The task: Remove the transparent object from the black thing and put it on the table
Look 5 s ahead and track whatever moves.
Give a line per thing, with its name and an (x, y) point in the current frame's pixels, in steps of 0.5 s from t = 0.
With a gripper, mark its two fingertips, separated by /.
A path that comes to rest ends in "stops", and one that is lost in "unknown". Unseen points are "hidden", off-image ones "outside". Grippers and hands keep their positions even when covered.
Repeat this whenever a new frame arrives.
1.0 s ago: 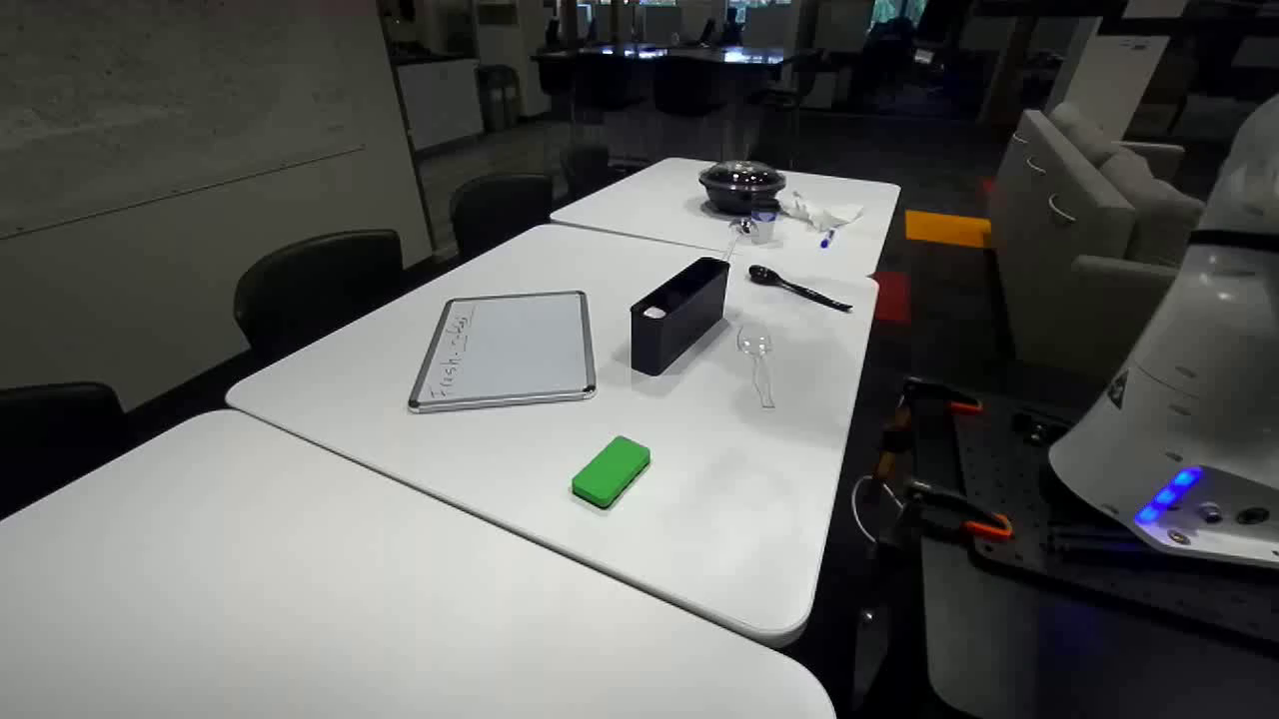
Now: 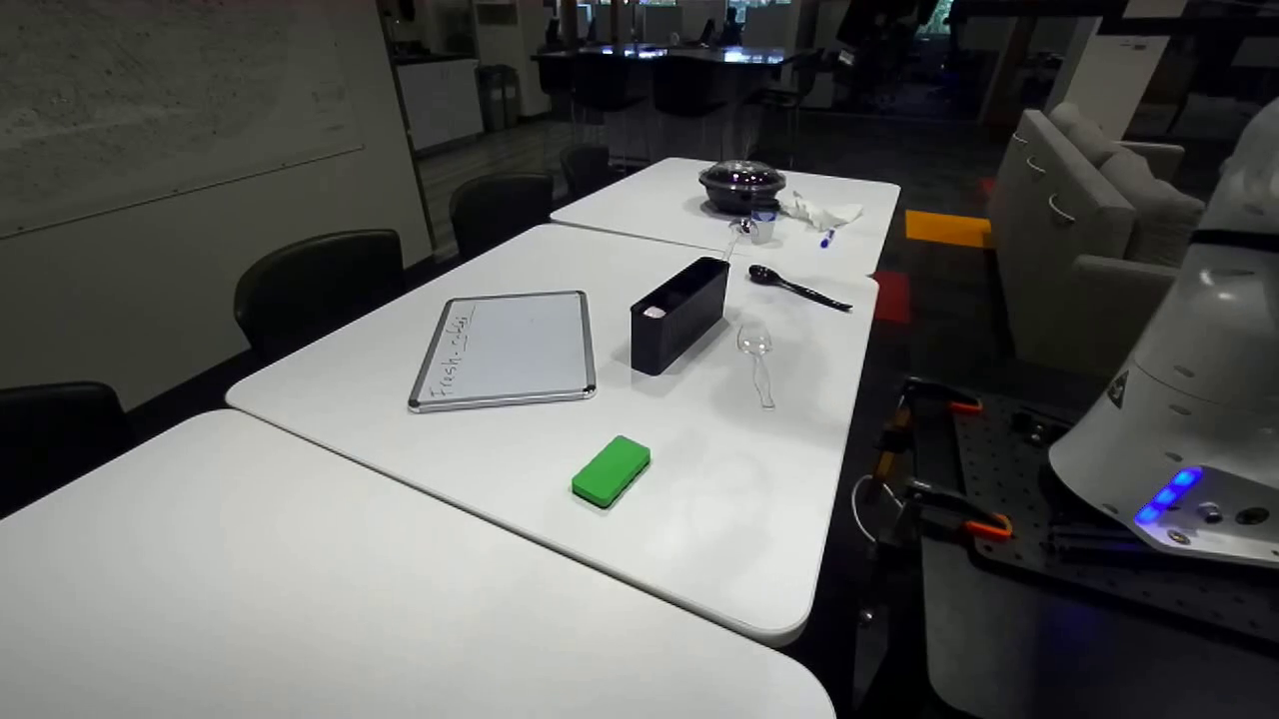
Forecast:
clear plastic spoon: (725, 262) (725, 262) (725, 262) (725, 262) (725, 262) (725, 262) (725, 262) (725, 262) (722, 259) (714, 235) (719, 194)
gripper: (881, 64)/(843, 82) (793, 113)/(739, 117) (780, 141)/(726, 140) (776, 150)/(723, 146) (763, 179)/(713, 168) (757, 218)/(710, 207) (759, 237)/(714, 228) (746, 247)/(718, 241) (729, 246)/(723, 245) (722, 219)/(715, 218) (747, 145)/(740, 142)

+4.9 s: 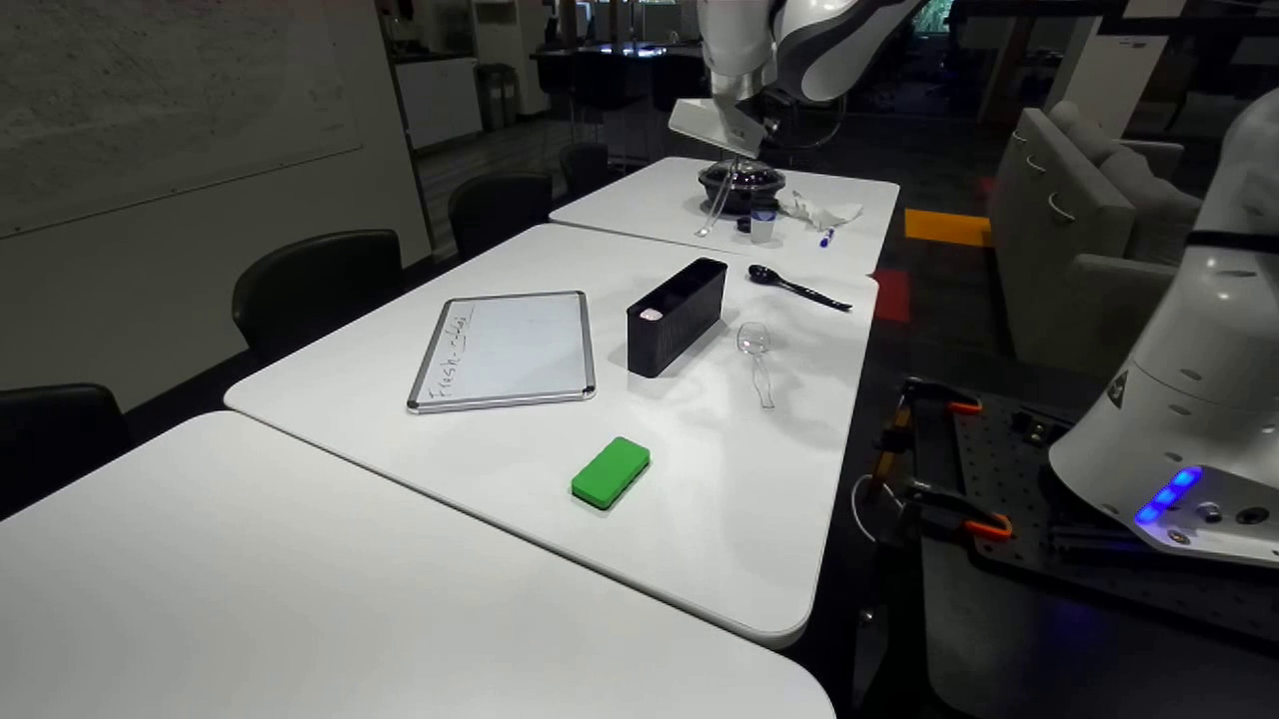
clear plastic spoon: (717, 198) (732, 166) (722, 181) (710, 197) (689, 222) (676, 245) (670, 259) (665, 271) stops
gripper: (743, 156)/(736, 154) (768, 116)/(762, 113) (753, 153)/(749, 149) (746, 170)/(742, 166) (730, 204)/(727, 200) (711, 235)/(710, 232) (707, 254)/(706, 251) (708, 265)/(704, 256) (711, 221)/(700, 197) (739, 155)/(719, 130) (760, 126)/(731, 101)

